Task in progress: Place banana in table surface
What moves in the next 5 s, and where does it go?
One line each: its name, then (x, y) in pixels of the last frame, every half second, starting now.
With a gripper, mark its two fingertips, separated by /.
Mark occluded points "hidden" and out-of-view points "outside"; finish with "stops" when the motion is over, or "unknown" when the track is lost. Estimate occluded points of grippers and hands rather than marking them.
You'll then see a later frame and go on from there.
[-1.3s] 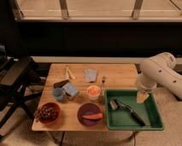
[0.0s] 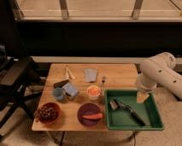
robot's right gripper: (140, 103)/(136, 86) (140, 102)/(136, 85) (127, 90)/(128, 75) (124, 86)/(128, 72) (115, 80)/(122, 69) (103, 75)/(113, 68) (100, 74)/(112, 68) (91, 73)/(102, 67) (77, 74)/(88, 68) (75, 74)/(86, 68) (72, 71)/(83, 65)

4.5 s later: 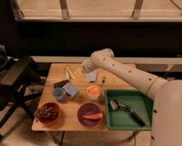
pale yellow banana peel: (69, 73) (69, 73) (69, 73) (69, 73) (69, 73) (69, 73) (69, 74) (66, 75) (67, 69) (74, 64) (78, 63)
robot's right gripper: (75, 74)/(86, 68) (72, 71)/(83, 65) (69, 68)/(79, 62) (69, 68)/(79, 62) (66, 70)/(75, 63) (64, 75)/(73, 68) (63, 78)/(70, 74) (66, 76)/(68, 75) (67, 70)/(70, 69) (75, 64)/(78, 63) (82, 63)/(84, 62)

